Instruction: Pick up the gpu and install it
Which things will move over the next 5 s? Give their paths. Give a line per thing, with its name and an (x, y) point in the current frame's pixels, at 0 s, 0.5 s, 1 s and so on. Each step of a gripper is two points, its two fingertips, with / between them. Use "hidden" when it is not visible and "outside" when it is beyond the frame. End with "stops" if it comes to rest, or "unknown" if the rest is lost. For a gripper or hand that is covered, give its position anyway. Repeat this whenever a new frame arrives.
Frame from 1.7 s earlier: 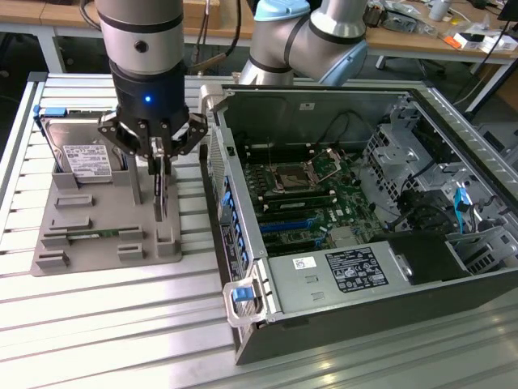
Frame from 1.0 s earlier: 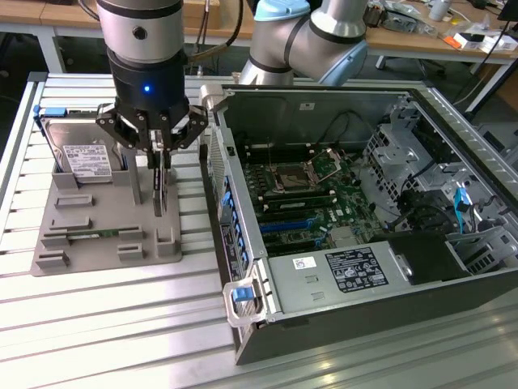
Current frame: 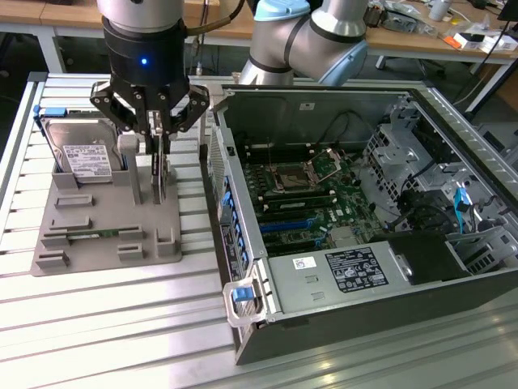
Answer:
graphics card: (159, 160) (158, 155) (157, 148) (156, 139) (155, 132) (154, 122) (153, 115) (152, 102) (153, 93) (156, 94) (168, 94)
gripper: (150, 154)/(167, 154) (149, 148)/(166, 148) (149, 140)/(166, 140) (147, 130)/(165, 130) (146, 125)/(165, 125) (145, 115)/(164, 115) (144, 107)/(163, 107) (143, 95)/(163, 95) (144, 86)/(163, 86) (147, 87)/(166, 87) (159, 87)/(178, 87)

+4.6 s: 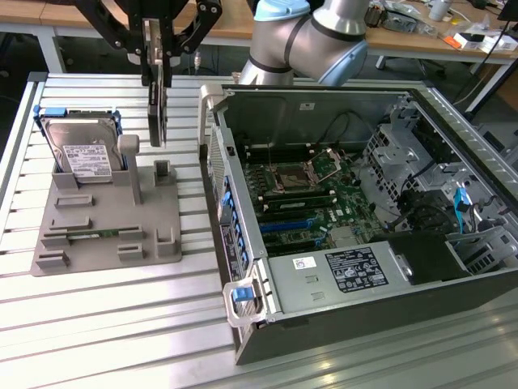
graphics card: (157, 94) (171, 94) (185, 94) (198, 94) (209, 94) (220, 94) (231, 94) (243, 94) (254, 94) (265, 94) (278, 94)
gripper: (147, 87)/(167, 87) (161, 87)/(181, 87) (175, 87)/(194, 87) (189, 87)/(208, 87) (199, 87)/(218, 87) (210, 87)/(229, 87) (222, 87)/(240, 87) (233, 87)/(252, 87) (245, 87)/(263, 87) (257, 87)/(275, 87) (270, 88)/(287, 87)

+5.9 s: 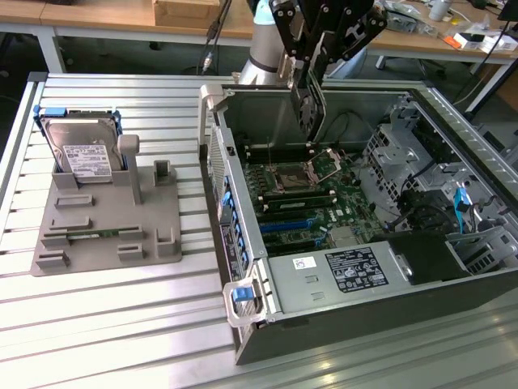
graphics card: (307, 95) (320, 95) (332, 95) (344, 94) (350, 96) (357, 97) (363, 99) (367, 101) (369, 102) (371, 104) (374, 106)
gripper: (300, 88)/(317, 87) (314, 89)/(331, 87) (327, 89)/(344, 87) (339, 89)/(355, 87) (346, 91)/(362, 88) (353, 93)/(369, 90) (361, 95)/(376, 92) (365, 97)/(380, 94) (366, 99)/(382, 95) (368, 101)/(384, 97) (370, 103)/(386, 99)

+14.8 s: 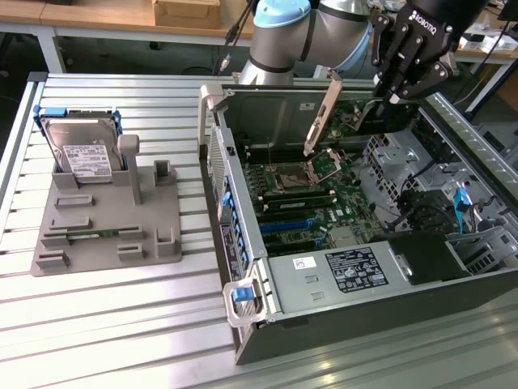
graphics card: (364, 116) (364, 118) (362, 119) (362, 120) (361, 122) (360, 123) stops
gripper: (384, 114)/(377, 105) (384, 115)/(377, 105) (381, 117)/(375, 108) (380, 119)/(374, 109) (380, 120)/(374, 110) (379, 121)/(373, 111) (379, 122)/(373, 112) stops

